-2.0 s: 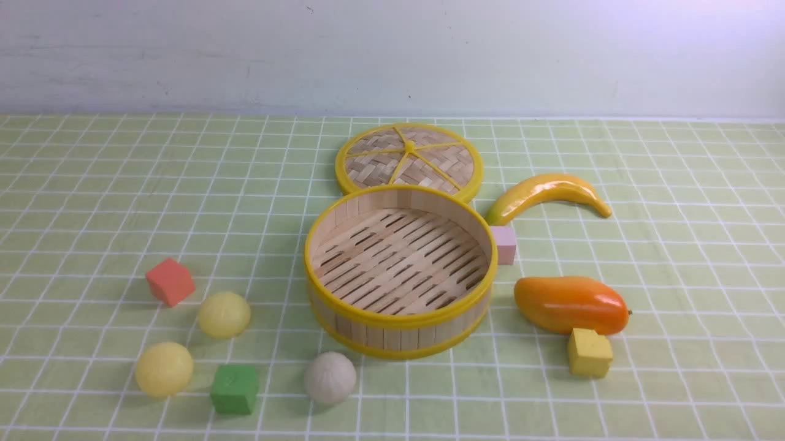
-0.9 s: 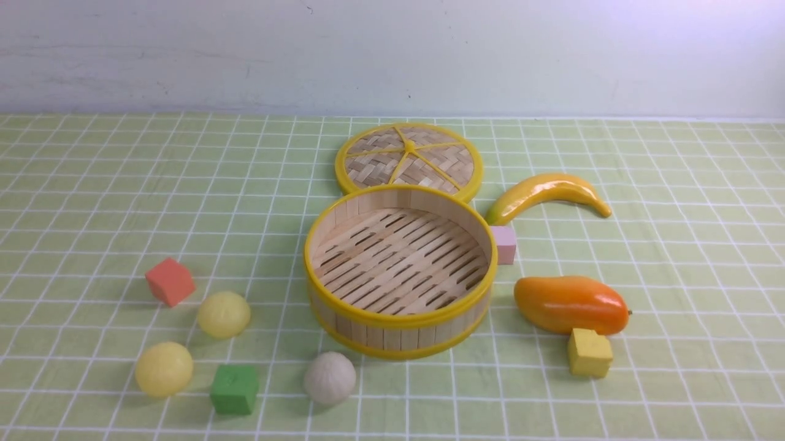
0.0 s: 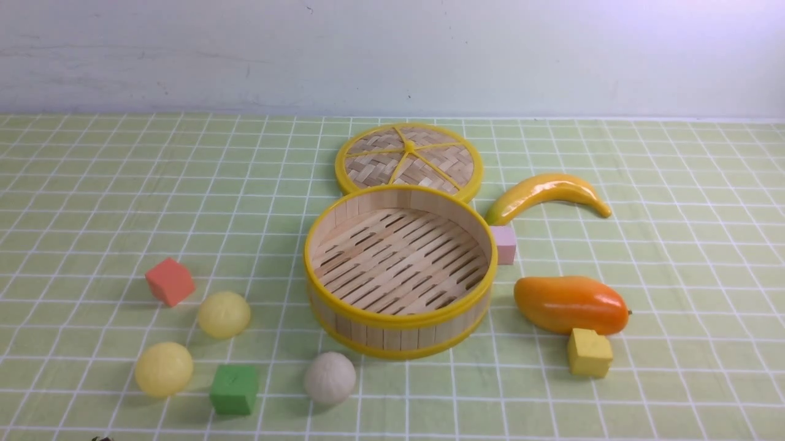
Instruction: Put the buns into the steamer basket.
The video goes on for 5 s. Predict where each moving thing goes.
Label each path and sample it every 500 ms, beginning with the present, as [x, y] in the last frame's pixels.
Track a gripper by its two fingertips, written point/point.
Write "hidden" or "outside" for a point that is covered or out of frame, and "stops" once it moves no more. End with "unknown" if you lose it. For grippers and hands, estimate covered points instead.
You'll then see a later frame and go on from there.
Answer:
yellow bun: [164, 369] [164, 369] hidden [164, 369] [164, 369] [164, 369] [164, 369] [163, 368] [196, 340] [280, 272] [370, 281]
robot's left gripper: outside [38, 398]/[36, 401] [208, 380]/[208, 380] [174, 363]/[174, 363] [151, 361]/[158, 360] [154, 369]/[183, 369] [148, 354]/[176, 354] [146, 360]/[173, 361] [161, 362]/[162, 362] [279, 264]/[279, 264] [381, 278]/[382, 279]

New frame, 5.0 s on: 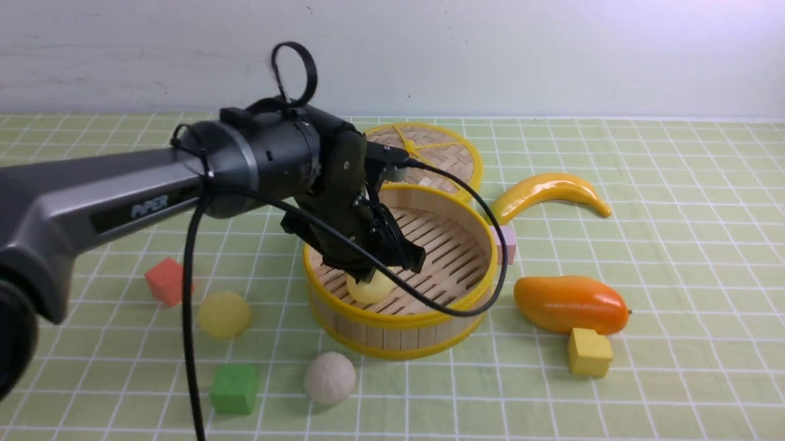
yellow bun: [223, 315] [223, 315] [223, 315] [223, 315] [223, 315] [257, 277] [332, 210] [361, 244] stops
robot's left gripper: [381, 278]/[382, 279] [325, 229]/[363, 237] [212, 303]/[229, 303] [220, 291]/[244, 293] [228, 301]/[251, 305] [233, 270]/[233, 270] [350, 206]/[350, 206] [367, 228]/[384, 230] [331, 279]/[334, 279] [326, 362]/[349, 369] [336, 362]/[357, 369]

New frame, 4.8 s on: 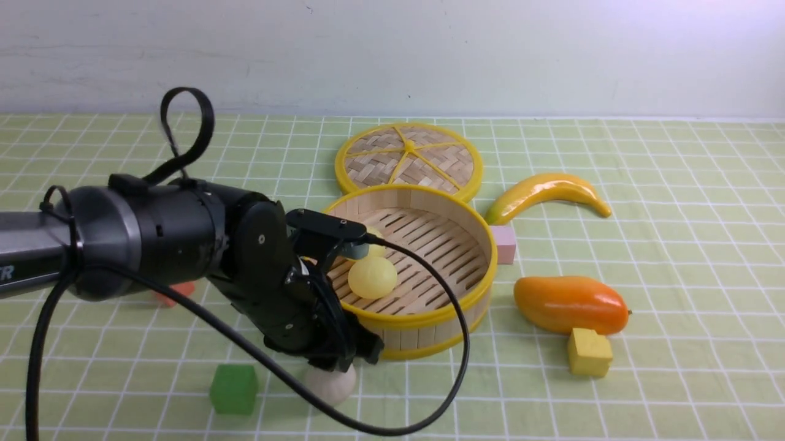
white bun: [330, 377] [335, 351] [412, 273] [441, 271] stops
robot's left gripper: [334, 357]/[359, 366] [341, 371]/[341, 371] [446, 237]/[446, 237] [445, 250]/[470, 259] [338, 164]/[338, 164] [117, 380]/[117, 380] [26, 407]/[26, 407] outside outside stops

